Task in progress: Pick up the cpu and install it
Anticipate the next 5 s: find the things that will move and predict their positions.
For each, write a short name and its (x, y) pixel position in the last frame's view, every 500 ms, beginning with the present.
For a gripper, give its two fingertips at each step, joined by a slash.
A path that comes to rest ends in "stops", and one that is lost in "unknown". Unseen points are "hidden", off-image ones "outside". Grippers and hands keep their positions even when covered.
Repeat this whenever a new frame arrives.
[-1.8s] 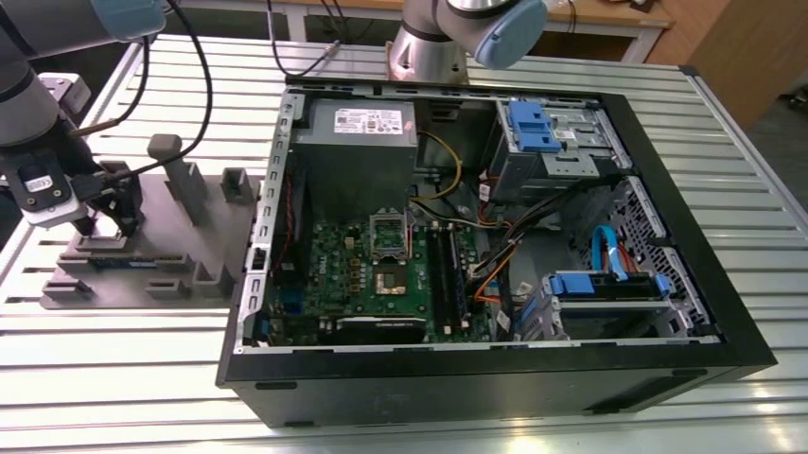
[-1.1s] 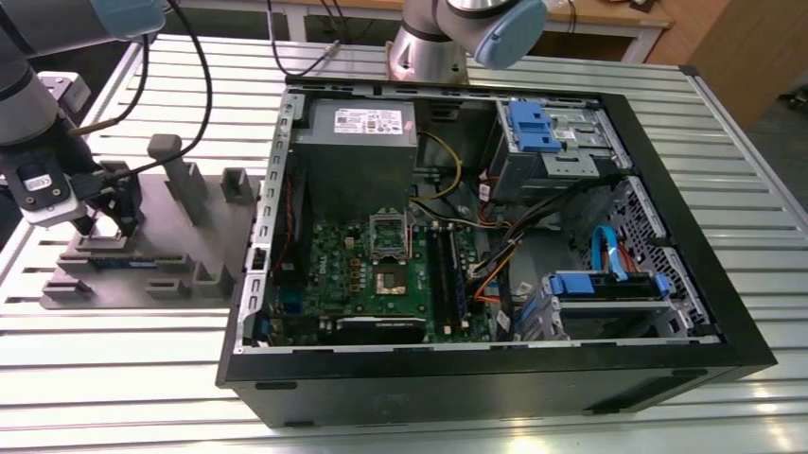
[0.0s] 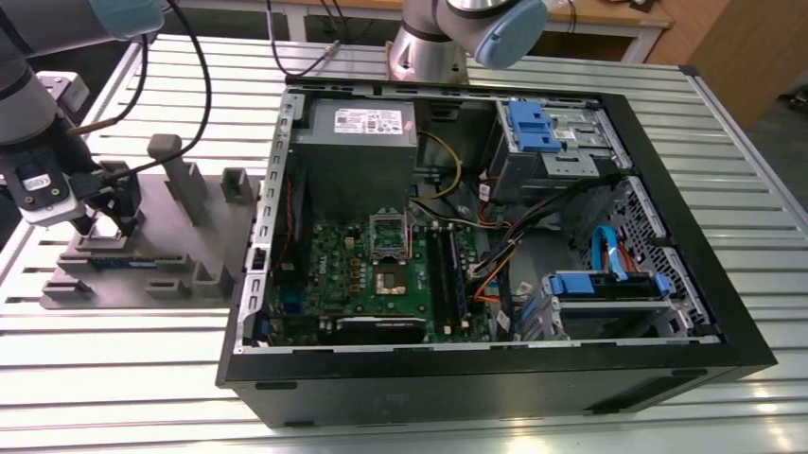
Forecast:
silver square CPU: (106, 228) (106, 228) (106, 228) (106, 228) (106, 228) (105, 227) (103, 225) (99, 219) (96, 215) stops
gripper: (134, 237)/(96, 238) (134, 237)/(95, 237) (134, 237)/(95, 237) (134, 237)/(95, 237) (132, 237)/(97, 237) (130, 237)/(100, 238) (128, 235)/(97, 235) (124, 230)/(93, 230) (120, 225)/(88, 225) stops

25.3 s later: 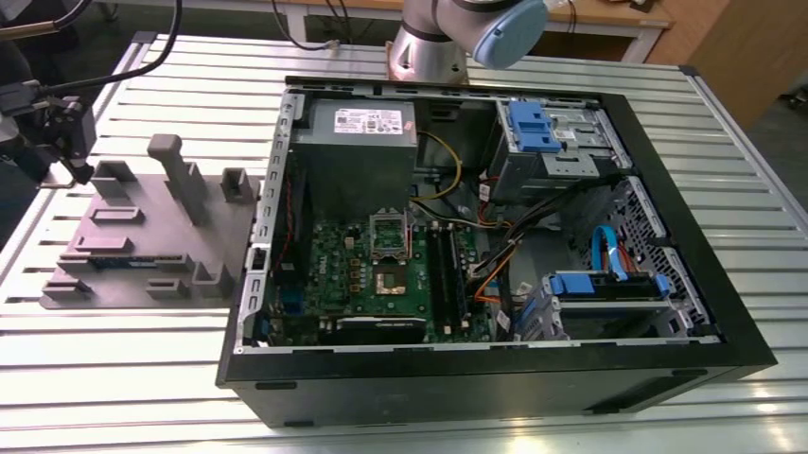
silver square CPU: (61, 177) (60, 176) (55, 171) (49, 165) (43, 158) (41, 156) (40, 155) (39, 154) (38, 153) stops
gripper: (89, 187)/(53, 187) (88, 186)/(52, 186) (85, 183)/(49, 183) (80, 176)/(43, 176) (74, 168)/(36, 168) (73, 167)/(35, 167) (72, 167)/(35, 167) (72, 166)/(34, 166) (70, 165)/(32, 164) stops

